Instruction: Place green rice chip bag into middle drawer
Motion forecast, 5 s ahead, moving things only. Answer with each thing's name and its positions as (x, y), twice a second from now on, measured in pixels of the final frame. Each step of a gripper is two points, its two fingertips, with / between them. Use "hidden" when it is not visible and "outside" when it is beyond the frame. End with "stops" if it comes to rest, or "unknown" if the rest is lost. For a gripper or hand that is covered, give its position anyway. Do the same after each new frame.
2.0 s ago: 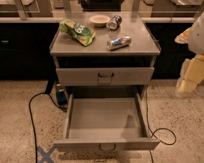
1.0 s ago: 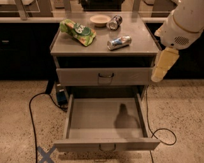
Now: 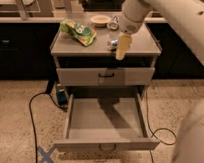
robot gripper: (119, 59)/(119, 21) (111, 51)/(111, 16) (110, 51)/(109, 17) (100, 48)/(99, 15) (90, 45)/(89, 13) (81, 44)/(79, 13) (73, 46)/(73, 14) (68, 45)/(71, 18) (66, 40)/(70, 22) (67, 36)/(70, 26) (69, 29)/(71, 23)

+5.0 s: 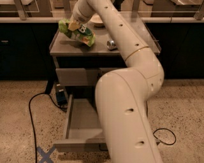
green rice chip bag: (77, 32) (77, 26) (75, 31) (75, 35) (75, 38) (72, 46) (66, 62) (62, 70) (65, 78) (73, 89) (85, 101)
robot gripper: (69, 29)/(71, 23) (69, 21)/(71, 15) (68, 26)/(69, 20) (68, 28)/(70, 22) (68, 30)/(70, 24) (66, 37)/(68, 31) (60, 54)/(63, 47) (56, 62)/(60, 55) (60, 70)/(63, 64) (68, 82)/(71, 76) (81, 94)/(84, 88)

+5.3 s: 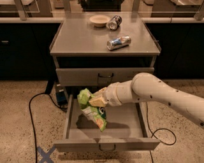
green rice chip bag: (92, 109) (92, 113) (93, 121) (93, 126) (93, 124) (96, 117) (99, 113) (101, 111) (101, 116) (101, 120) (101, 121)
robot gripper: (90, 102)/(92, 96) (89, 105)/(92, 100) (89, 114)/(92, 108) (90, 119)/(93, 114) (90, 117)/(93, 112) (92, 111)/(96, 107) (96, 107)/(99, 103) (98, 106)/(101, 102) (98, 110)/(102, 106) (96, 114)/(100, 110) (95, 116)/(99, 111)

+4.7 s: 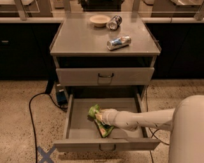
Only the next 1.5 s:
robot gripper: (96, 116)/(99, 111) (96, 115)/(100, 111) (92, 119)/(106, 108) (88, 122)/(111, 106)

